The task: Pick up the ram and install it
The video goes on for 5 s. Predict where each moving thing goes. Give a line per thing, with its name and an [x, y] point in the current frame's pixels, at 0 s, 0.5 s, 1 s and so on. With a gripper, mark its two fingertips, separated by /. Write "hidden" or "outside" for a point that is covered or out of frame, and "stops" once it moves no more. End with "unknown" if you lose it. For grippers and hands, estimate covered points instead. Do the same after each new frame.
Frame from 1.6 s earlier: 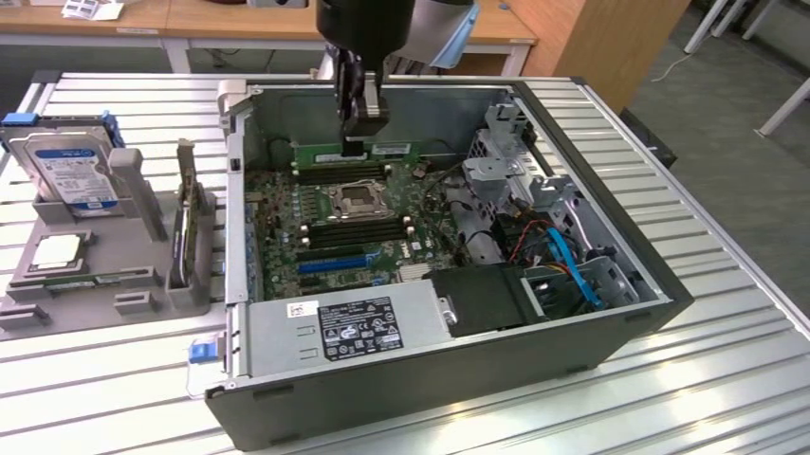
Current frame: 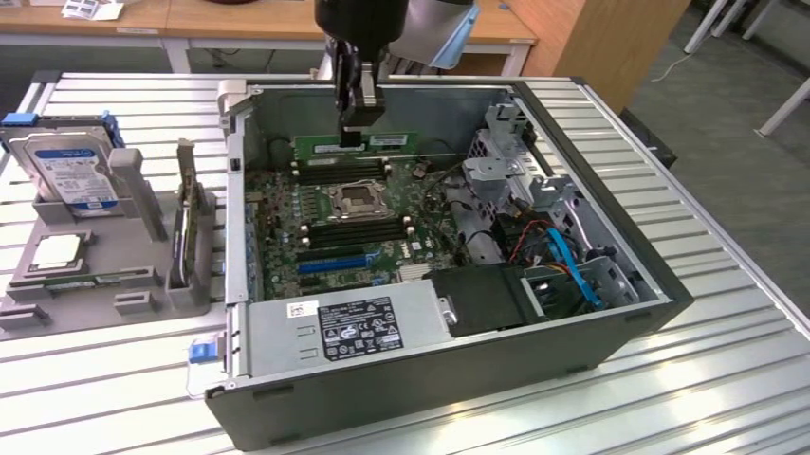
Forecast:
green RAM stick: [354, 148] [355, 148] [356, 149] [361, 149] [372, 149] [376, 149] [376, 149] [376, 150] [375, 156] [374, 161] [373, 167]
gripper: [347, 142]/[347, 143] [347, 142]/[347, 143] [347, 142]/[347, 143] [350, 144]/[350, 145] [368, 144]/[368, 145] [368, 144]/[368, 145] [368, 144]/[368, 145] [368, 144]/[368, 145] [367, 149]/[367, 150] [366, 156]/[367, 157] [366, 162]/[366, 163]

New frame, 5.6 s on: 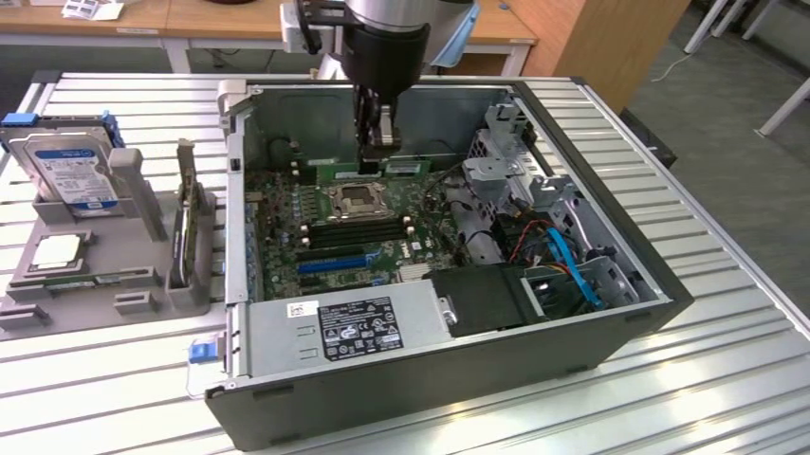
green RAM stick: [371, 173] [370, 179] [369, 185] [368, 191] [366, 196] [365, 201] [362, 206] [360, 211] [359, 216] stops
gripper: [365, 169]/[365, 170] [364, 175]/[364, 176] [363, 180]/[364, 182] [363, 186]/[363, 187] [362, 191]/[362, 193] [361, 197]/[361, 198] [358, 202]/[358, 203] [355, 207]/[356, 208] [355, 212]/[355, 213] stops

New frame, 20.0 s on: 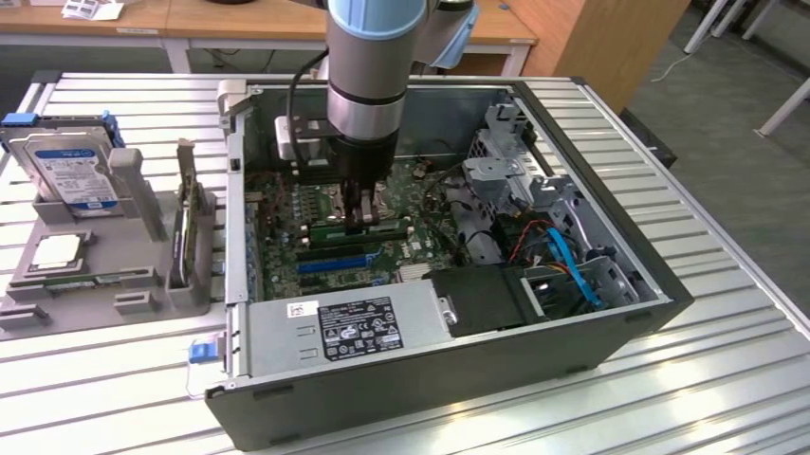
gripper: [350, 231]/[351, 232] [350, 232]/[350, 233] [350, 233]/[350, 234] [350, 233]/[350, 234] [350, 233]/[350, 234] [350, 227]/[351, 232] [358, 215]/[359, 220] [376, 206]/[378, 211] [391, 190]/[392, 195] stops

